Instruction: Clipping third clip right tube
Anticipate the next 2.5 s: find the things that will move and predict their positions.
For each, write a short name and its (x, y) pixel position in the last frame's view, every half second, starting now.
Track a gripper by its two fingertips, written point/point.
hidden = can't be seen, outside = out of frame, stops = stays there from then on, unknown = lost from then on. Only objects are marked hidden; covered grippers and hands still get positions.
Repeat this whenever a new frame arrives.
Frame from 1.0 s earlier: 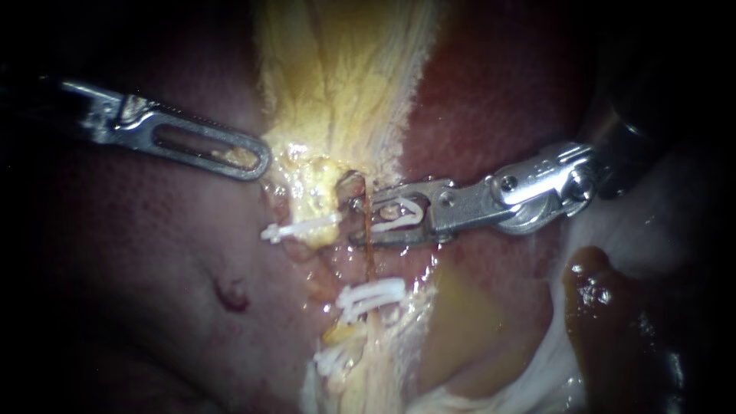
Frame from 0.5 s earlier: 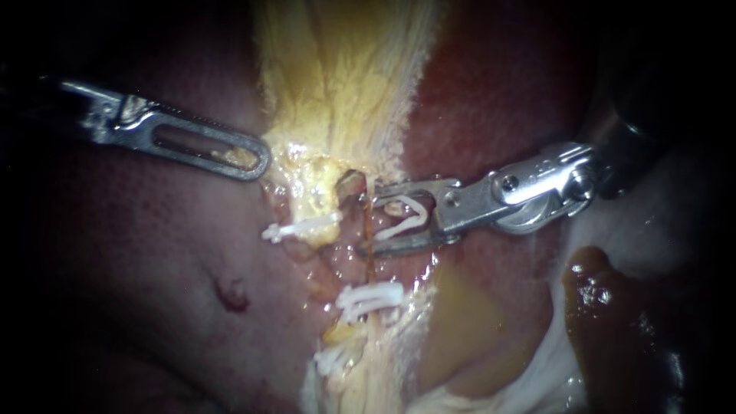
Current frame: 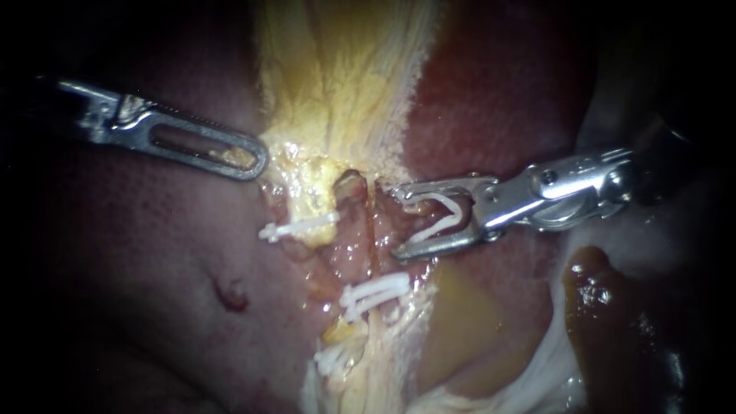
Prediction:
white surgical clip: (431, 217) (419, 223) (391, 224) (388, 230) (389, 237) (386, 237)
right gripper: (392, 191)/(393, 254) (378, 197)/(381, 258) (348, 203)/(352, 257) (341, 210)/(352, 262) (335, 218)/(352, 271) (331, 221)/(347, 270)

